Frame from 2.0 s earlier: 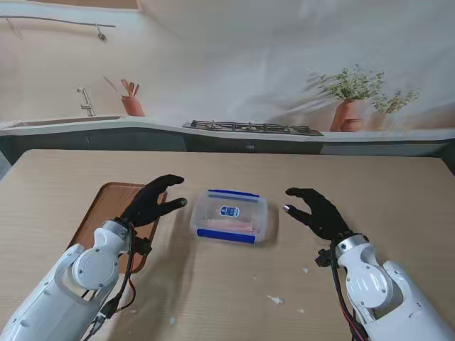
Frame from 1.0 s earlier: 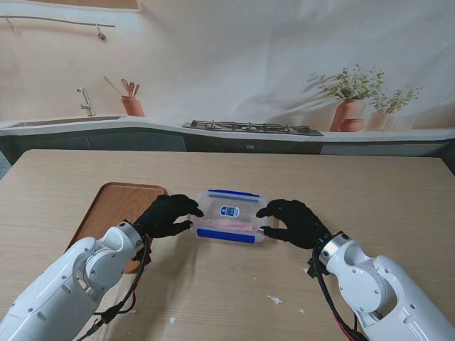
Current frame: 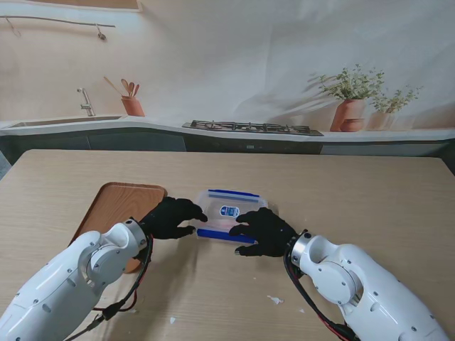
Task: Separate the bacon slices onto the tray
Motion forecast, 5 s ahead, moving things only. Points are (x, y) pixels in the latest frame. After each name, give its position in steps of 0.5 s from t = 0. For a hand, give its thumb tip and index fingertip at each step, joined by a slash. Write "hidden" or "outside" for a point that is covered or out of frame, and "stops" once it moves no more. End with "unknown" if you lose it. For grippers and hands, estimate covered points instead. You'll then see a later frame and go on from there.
right robot hand: (236, 251)/(230, 233) (237, 250)/(230, 232) (231, 249)/(228, 232) (230, 249)/(228, 233) (229, 248)/(228, 233) (230, 252)/(231, 241) (236, 238)/(233, 231) (240, 218)/(235, 205) (238, 210)/(234, 194) (239, 206)/(235, 191) (238, 202)/(235, 190)

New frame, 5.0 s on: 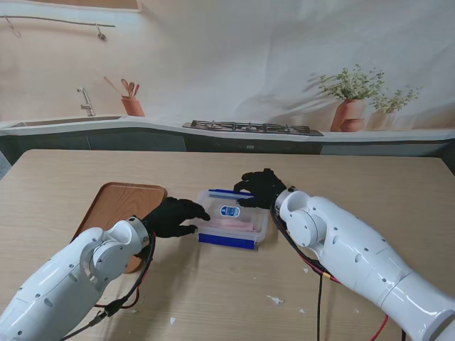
left robot hand: (197, 229)/(209, 219) (197, 229)/(210, 219) (197, 229)/(210, 219) (198, 229)/(210, 219) (198, 229)/(211, 218) (198, 229)/(211, 218) (198, 229)/(212, 218) (199, 229)/(212, 218) (200, 229)/(213, 217) (203, 228)/(214, 216) (198, 219)/(197, 207)
right robot hand: (238, 202)/(235, 190) (237, 200)/(234, 190) (237, 200)/(238, 190) (243, 195)/(243, 188) (245, 193)/(248, 185) (243, 192)/(246, 185) (243, 191)/(246, 185) (246, 191)/(246, 183) (251, 190)/(247, 179) (252, 184)/(252, 175) (258, 192)/(264, 187)

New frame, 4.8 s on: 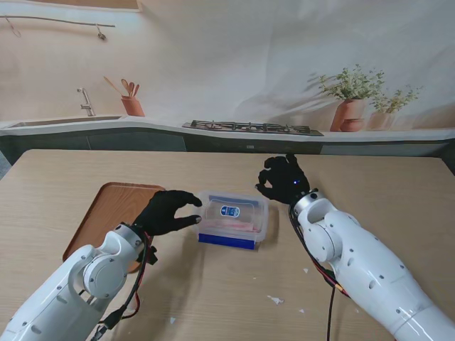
left robot hand: (200, 219)/(200, 205) (195, 219)/(190, 211) (194, 221)/(187, 216) (196, 223)/(190, 218) stops
right robot hand: (257, 186)/(261, 181) (259, 202)/(270, 197) (259, 211)/(273, 207) (255, 211)/(270, 207) (254, 208)/(269, 206) (255, 206)/(269, 204) (256, 205)/(269, 204) (256, 204)/(269, 203) (255, 203)/(268, 202) (259, 204)/(272, 204) (261, 207)/(274, 207)

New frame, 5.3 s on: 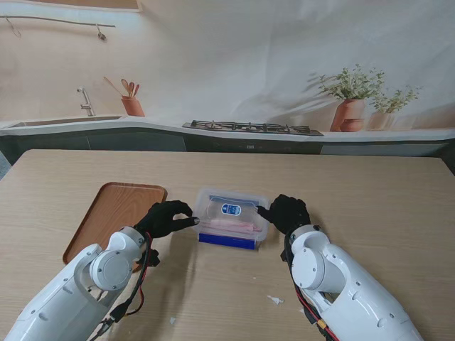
clear plastic lid with blue label: (231, 212) (233, 211) (234, 211) (235, 211) (241, 213) (246, 214) stops
left robot hand: (198, 221)/(191, 215) (200, 221)/(192, 214) (203, 221)/(194, 213) (206, 222)/(195, 212) (208, 227)/(201, 218) (207, 226)/(203, 217) (206, 223)/(203, 211) (210, 228)/(213, 214) (213, 231)/(219, 215) stops
right robot hand: (257, 207)/(272, 207) (259, 205)/(273, 206) (263, 205)/(276, 206) (269, 206)/(281, 207) (273, 206)/(285, 207) (276, 205)/(288, 207) (278, 205)/(290, 208) (278, 206)/(291, 212) (277, 210)/(290, 218) (274, 213)/(287, 224) (274, 216)/(285, 226)

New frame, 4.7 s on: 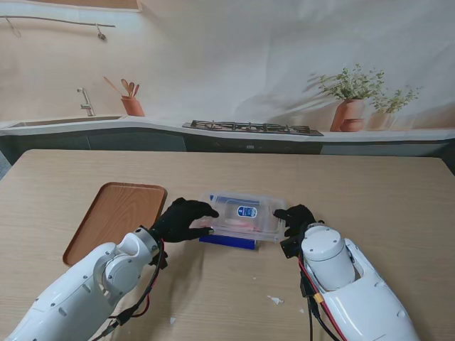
clear plastic lid with blue label: (247, 215) (245, 216) (239, 211) (243, 206) (247, 201) (263, 192) (289, 188) (317, 200) (328, 212) (330, 224) (331, 234)
left robot hand: (213, 231)/(218, 215) (212, 231)/(217, 216) (202, 215)/(206, 198) (198, 213)/(201, 196) (194, 210)/(197, 194) (196, 213)/(199, 197) (198, 214)/(200, 198) stops
right robot hand: (274, 212)/(286, 224) (273, 218)/(284, 227) (269, 211)/(279, 220) (272, 205)/(282, 214) (274, 200)/(284, 209) (286, 191)/(292, 202) (311, 190)/(316, 202) (335, 202)/(339, 213) (348, 221)/(352, 231) (356, 231)/(372, 234) (359, 235)/(387, 232)

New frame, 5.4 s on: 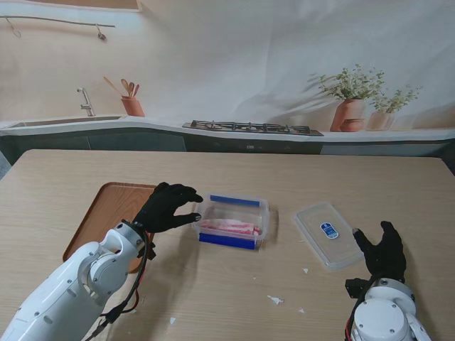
left robot hand: (200, 217)/(202, 200) (197, 224)/(199, 200) (194, 229)/(197, 200) (194, 228)/(197, 201) (194, 229)/(198, 202) (195, 229)/(198, 202) (201, 226)/(205, 205) (210, 224)/(217, 209) (224, 225)/(225, 213) (234, 225)/(232, 216) (237, 224)/(234, 217)
right robot hand: (355, 232)/(385, 224) (309, 209)/(322, 198) (269, 197)/(270, 185) (260, 208)/(260, 193) (264, 219)/(264, 200) (263, 221)/(262, 201) (264, 221)/(264, 201) stops

